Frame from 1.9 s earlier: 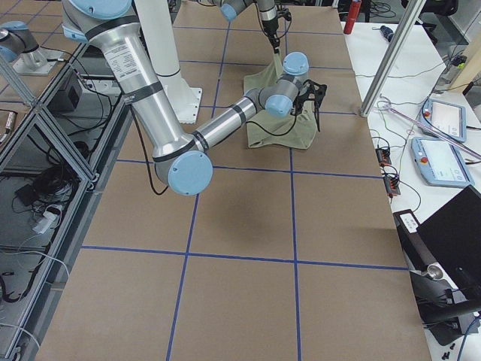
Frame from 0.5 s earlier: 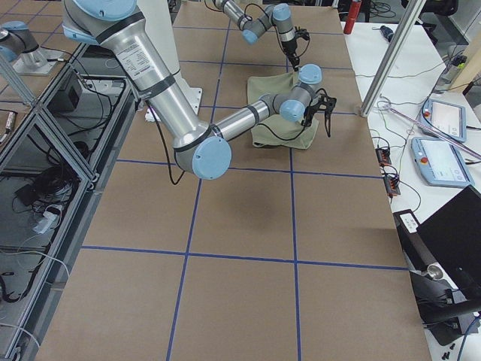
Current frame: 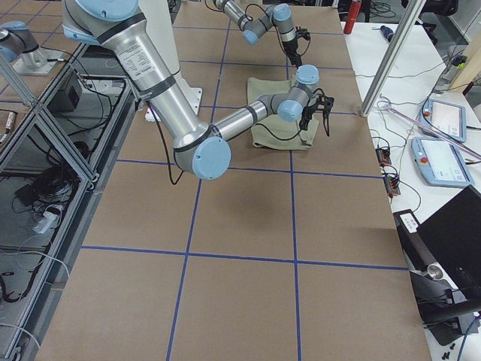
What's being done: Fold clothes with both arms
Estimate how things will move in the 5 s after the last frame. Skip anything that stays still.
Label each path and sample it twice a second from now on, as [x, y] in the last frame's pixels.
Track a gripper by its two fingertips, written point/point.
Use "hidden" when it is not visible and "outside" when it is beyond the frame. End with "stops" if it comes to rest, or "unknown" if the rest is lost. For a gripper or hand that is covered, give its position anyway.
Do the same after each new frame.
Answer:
olive green shirt: [282, 114] [282, 114] [282, 114] [282, 114] [282, 114] [281, 113] [279, 114] [270, 119] [252, 127] [235, 135] [229, 138]
robot's left gripper: [294, 67]/[299, 72] [293, 65]/[299, 71] [293, 63]/[298, 69] [292, 64]/[298, 69] [292, 64]/[298, 69] [292, 64]/[298, 69] [292, 64]/[298, 69] [292, 62]/[298, 68] [290, 60]/[295, 66] [279, 66]/[283, 72] [251, 81]/[256, 87]
robot's right gripper: [309, 120]/[305, 129] [291, 120]/[285, 136] [262, 132]/[256, 147] [256, 134]/[250, 149] [254, 136]/[249, 150] [251, 141]/[250, 144] [246, 140]/[245, 141] [219, 140]/[218, 140] [181, 145]/[181, 145] [178, 138]/[176, 146] [213, 118]/[208, 135]

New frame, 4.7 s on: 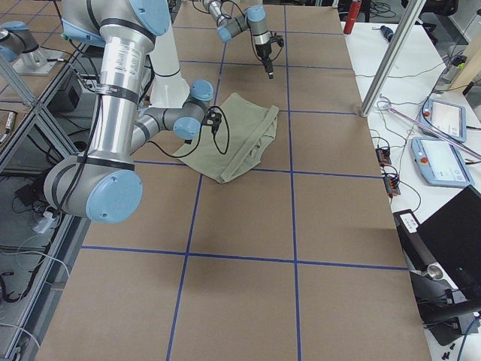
olive green shirt: [229, 138] [229, 138] [229, 138] [229, 138] [229, 138] [230, 137] [238, 131] [254, 121] [273, 110] [279, 109] [284, 109]
robot's left gripper: [271, 71]/[274, 77] [243, 85]/[247, 91] [229, 92]/[235, 98] [229, 94]/[234, 101] [229, 96]/[234, 101] [233, 98]/[233, 99] [248, 94]/[249, 95] [275, 86]/[275, 86] [301, 81]/[302, 82] [318, 85]/[319, 85] [325, 86]/[327, 88]
robot's right gripper: [187, 132]/[184, 144] [223, 114]/[217, 132] [232, 111]/[226, 129] [233, 110]/[228, 128] [234, 110]/[228, 128] [235, 110]/[229, 128] [237, 110]/[231, 129] [241, 110]/[235, 129] stops

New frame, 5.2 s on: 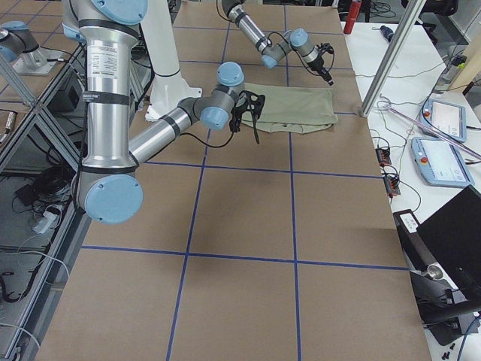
robot's left gripper: [326, 82]/[330, 86] [319, 72]/[324, 79] [304, 61]/[307, 68] [287, 48]/[289, 54] [281, 44]/[282, 50] [279, 45]/[281, 52] [278, 47]/[279, 54] [278, 48]/[279, 54] [276, 50]/[277, 56] stops
robot's right gripper: [244, 111]/[238, 129] [250, 115]/[245, 133] [259, 111]/[255, 128] [254, 105]/[254, 118] [245, 105]/[246, 116] [241, 109]/[244, 119] [241, 113]/[244, 123] [241, 115]/[244, 125] [242, 120]/[246, 130] [244, 126]/[248, 136] [257, 116]/[262, 126]

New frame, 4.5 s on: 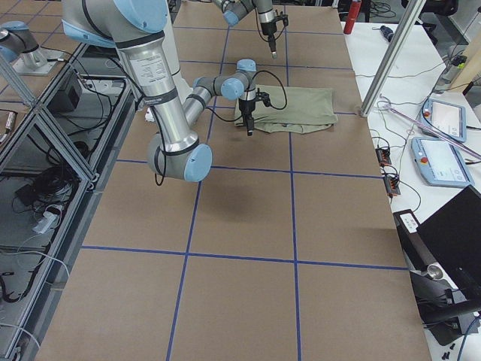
robot's left gripper: [274, 53]/[275, 59] [274, 53]/[275, 59] [274, 53]/[275, 59] [275, 53]/[275, 59] [275, 53]/[275, 58] [274, 53]/[275, 58] [274, 53]/[275, 58] [273, 54]/[274, 60] [254, 69]/[257, 75] [240, 82]/[244, 88] [240, 84]/[244, 91]
robot's right gripper: [244, 126]/[249, 136] [257, 116]/[262, 125] [265, 115]/[270, 124] [267, 117]/[272, 126] [270, 125]/[275, 134] [273, 135]/[278, 144] [281, 119]/[287, 128] [290, 110]/[296, 120] [282, 102]/[286, 115] [279, 99]/[282, 112] [278, 99]/[282, 113]

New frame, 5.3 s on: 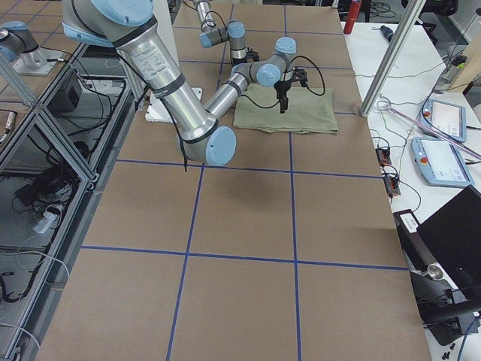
robot's right gripper: [278, 100]/[282, 113] [278, 100]/[282, 113] [278, 100]/[282, 114] [278, 101]/[282, 115] [260, 102]/[259, 115] [243, 106]/[235, 117] [244, 109]/[231, 117] [243, 112]/[230, 120] stops

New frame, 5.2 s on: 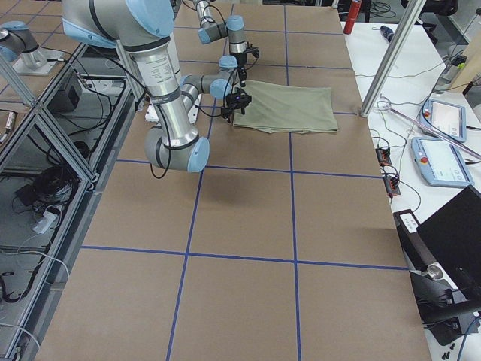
olive green shirt: [285, 108] [284, 108] [284, 108] [280, 107] [273, 106] [266, 104] [263, 103] [265, 103] [267, 103] [271, 104] [274, 104]
robot's left gripper: [243, 87]/[243, 87] [243, 87]/[243, 87] [243, 87]/[243, 87] [243, 86]/[243, 87] [242, 86]/[242, 86] [228, 79]/[228, 79] [214, 69]/[214, 70] [224, 68]/[224, 69] [250, 71]/[250, 71] [270, 74]/[270, 74] [291, 71]/[294, 74]
robot's right gripper: [242, 115]/[229, 122] [242, 114]/[229, 122] [240, 116]/[232, 122] [237, 119]/[235, 119] [237, 114]/[236, 115] [228, 106]/[228, 107] [217, 98]/[216, 98] [231, 94]/[230, 95] [256, 92]/[256, 93] [280, 97]/[279, 97] [298, 101]/[296, 103]

